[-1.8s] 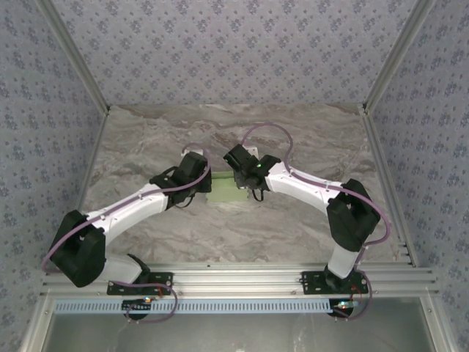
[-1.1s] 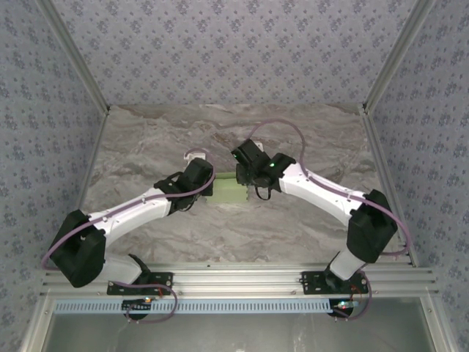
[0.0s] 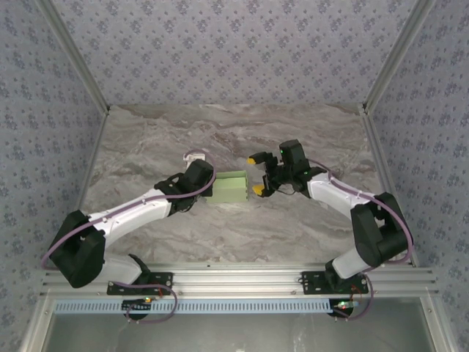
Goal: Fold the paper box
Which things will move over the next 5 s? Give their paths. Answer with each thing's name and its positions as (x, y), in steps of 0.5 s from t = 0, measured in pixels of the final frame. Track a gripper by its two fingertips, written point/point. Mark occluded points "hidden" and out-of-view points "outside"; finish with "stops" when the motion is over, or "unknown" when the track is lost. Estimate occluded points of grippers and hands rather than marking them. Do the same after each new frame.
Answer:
robot's left gripper: (202, 180)/(202, 180) (202, 180)/(203, 180) (201, 179)/(202, 179) (200, 179)/(201, 179) (200, 179)/(200, 179) (200, 179)/(200, 179) (200, 179)/(200, 179) (199, 182)/(202, 182) (195, 188)/(203, 188) (175, 190)/(200, 187) (175, 204)/(197, 196)
robot's right gripper: (248, 163)/(253, 186) (247, 168)/(252, 183) (242, 170)/(247, 179) (241, 173)/(246, 180) (241, 174)/(244, 178) (241, 175)/(245, 182) (242, 176)/(255, 194) (240, 173)/(248, 193) (238, 173)/(243, 188) (239, 172)/(248, 189) (228, 183)/(243, 201)

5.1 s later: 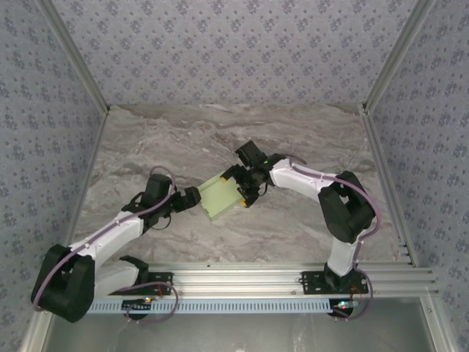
light green paper box: (222, 195) (222, 195) (221, 195) (221, 194) (222, 192) (226, 190) (230, 189) (234, 190) (238, 190) stops
robot's left gripper: (176, 204)/(196, 195) (182, 204)/(201, 194) (188, 195)/(204, 186) (194, 189)/(208, 182) (198, 189)/(208, 185) (200, 195)/(211, 191) (211, 202)/(224, 198) (213, 202)/(229, 198) (210, 193)/(224, 186) (222, 187)/(232, 181) (226, 187)/(236, 181)
robot's right gripper: (225, 183)/(240, 201) (231, 169)/(245, 181) (233, 179)/(249, 177) (233, 188)/(244, 183) (233, 184)/(242, 179) (235, 178)/(248, 173) (255, 168)/(273, 173) (257, 180)/(272, 191) (252, 182)/(264, 191) (250, 181)/(260, 188) (246, 179)/(254, 185)

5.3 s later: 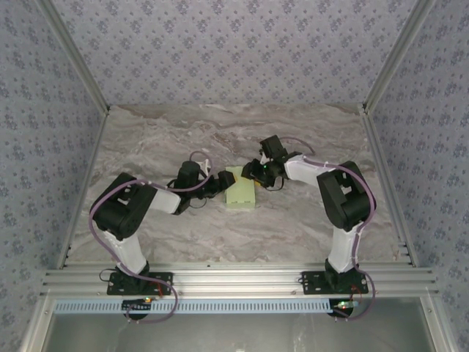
light green paper box: (240, 188) (239, 189) (237, 189) (232, 188) (216, 184) (208, 184) (203, 184) (199, 184) (199, 184) (202, 183) (217, 180)
robot's left gripper: (227, 186)/(237, 179) (223, 187)/(236, 179) (214, 190)/(229, 184) (219, 188)/(225, 186) (199, 183)/(209, 182) (213, 166)/(223, 165) (176, 153)/(194, 149) (145, 197)/(161, 185) (160, 192)/(176, 180) (169, 187)/(184, 176) (188, 167)/(203, 161)
robot's right gripper: (242, 177)/(251, 182) (240, 177)/(251, 183) (243, 183)/(255, 189) (237, 183)/(246, 190) (207, 174)/(215, 182) (205, 174)/(211, 183) (232, 173)/(245, 177) (211, 175)/(222, 168) (215, 181)/(225, 176) (215, 181)/(221, 179) (214, 186)/(220, 186)

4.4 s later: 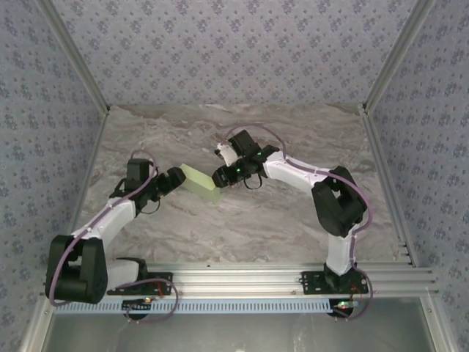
light green paper box: (199, 183) (214, 181) (229, 178) (228, 180) (223, 182) (218, 185) stops
robot's left gripper: (168, 188)/(183, 176) (182, 172)/(197, 165) (210, 167)/(225, 164) (200, 171)/(217, 166) (221, 156)/(235, 151) (232, 155)/(248, 152) (153, 160)/(180, 158) (132, 191)/(159, 190) (138, 174)/(163, 174) (140, 170)/(164, 171) (137, 169)/(161, 168)
robot's right gripper: (215, 182)/(222, 179) (211, 187)/(216, 185) (249, 175)/(257, 179) (242, 172)/(253, 174) (212, 203)/(224, 203) (247, 175)/(267, 168) (316, 169)/(345, 172) (311, 178)/(337, 180) (312, 173)/(337, 173) (316, 166)/(342, 169) (313, 167)/(338, 168)

